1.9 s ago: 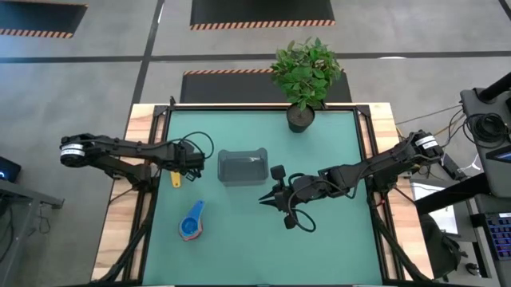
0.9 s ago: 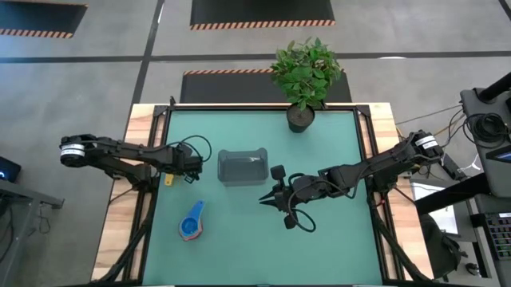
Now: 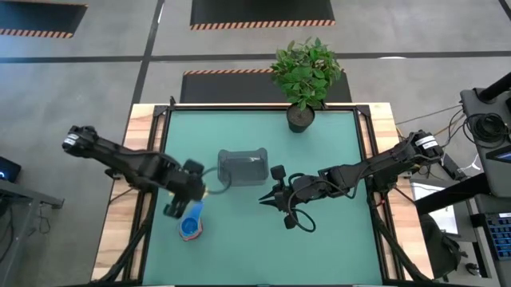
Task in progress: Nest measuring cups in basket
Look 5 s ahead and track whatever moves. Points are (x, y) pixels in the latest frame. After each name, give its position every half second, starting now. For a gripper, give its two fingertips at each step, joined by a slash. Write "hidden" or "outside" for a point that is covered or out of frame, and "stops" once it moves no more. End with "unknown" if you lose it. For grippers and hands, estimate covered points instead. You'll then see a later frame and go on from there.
yellow measuring cup: (196, 189) (188, 210) (190, 219) stops
robot's left gripper: (196, 197)/(196, 197) (184, 223)/(184, 223) (184, 229)/(184, 229) (186, 227)/(182, 230) (190, 227)/(187, 229) (185, 221)/(184, 224) (167, 222)/(166, 224) (170, 218)/(169, 220) (187, 209)/(187, 211) (182, 204)/(182, 206) (186, 208)/(186, 210)

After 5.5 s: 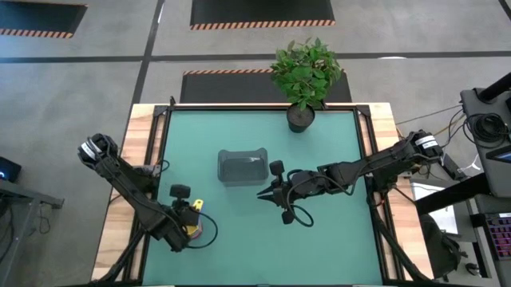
yellow measuring cup: (193, 219) (193, 219) (192, 219) (192, 218) (192, 218) (193, 218) (194, 217) (196, 216) (202, 211) (219, 196) (236, 175)
blue measuring cup: (192, 220) (192, 220) (192, 220) (192, 220) (192, 220) (192, 220) (194, 219) (195, 217) (201, 213) (218, 198) (235, 177)
gray measuring cup: (192, 222) (192, 222) (192, 222) (192, 222) (192, 222) (192, 222) (194, 221) (195, 220) (200, 215) (216, 199) (233, 178)
pink measuring cup: (192, 224) (192, 224) (192, 224) (192, 224) (192, 224) (192, 224) (194, 223) (195, 221) (200, 217) (216, 200) (232, 179)
robot's left gripper: (189, 208)/(188, 210) (188, 208)/(188, 210) (193, 225)/(194, 229) (192, 233)/(194, 249) (191, 228)/(194, 244) (192, 226)/(194, 239) (193, 232)/(193, 236) (194, 230)/(194, 234) (196, 228)/(196, 232) (210, 211)/(209, 214) (224, 185)/(223, 188)
robot's right gripper: (256, 197)/(256, 195) (256, 197)/(256, 195) (257, 196)/(256, 195) (256, 193)/(255, 192) (255, 192)/(255, 191) (254, 190)/(254, 188) (254, 189)/(254, 188) (254, 189)/(254, 188) (254, 189)/(254, 188) (261, 188)/(261, 186) (276, 188)/(275, 187)

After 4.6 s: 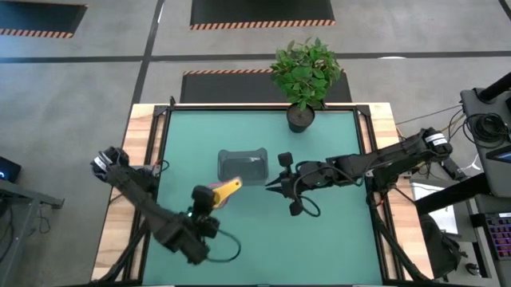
yellow measuring cup: (222, 193) (237, 173) (244, 162) stops
blue measuring cup: (221, 195) (236, 174) (243, 164) stops
gray measuring cup: (220, 195) (235, 175) (241, 165) stops
pink measuring cup: (219, 196) (234, 176) (240, 166) stops
robot's left gripper: (213, 203)/(212, 207) (225, 180)/(224, 183) (234, 168)/(232, 170) (232, 170)/(230, 172) (234, 170)/(232, 173) (234, 170)/(232, 173) (236, 171)/(234, 175) (236, 172)/(234, 175) (237, 170)/(233, 176) (234, 166)/(230, 173) (232, 171)/(230, 177)
robot's right gripper: (264, 188)/(264, 187) (278, 188)/(277, 186) stops

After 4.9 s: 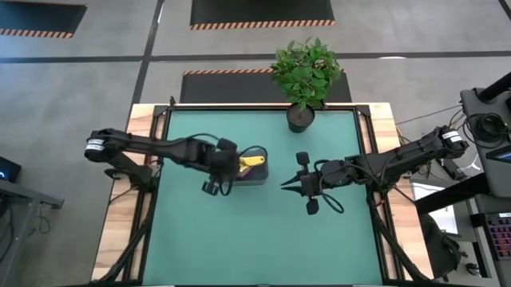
robot's left gripper: (231, 167)/(228, 174) (232, 195)/(231, 199) (213, 184)/(213, 186) (205, 181)/(205, 183) (201, 164)/(201, 166) (194, 160)/(195, 162) (199, 165)/(199, 167) stops
robot's right gripper: (281, 187)/(280, 186) (280, 192)/(279, 190) (281, 195)/(281, 194) (297, 183)/(297, 181) (311, 166)/(311, 165) (323, 160)/(323, 159) (327, 162)/(327, 161) (322, 170)/(322, 169) stops

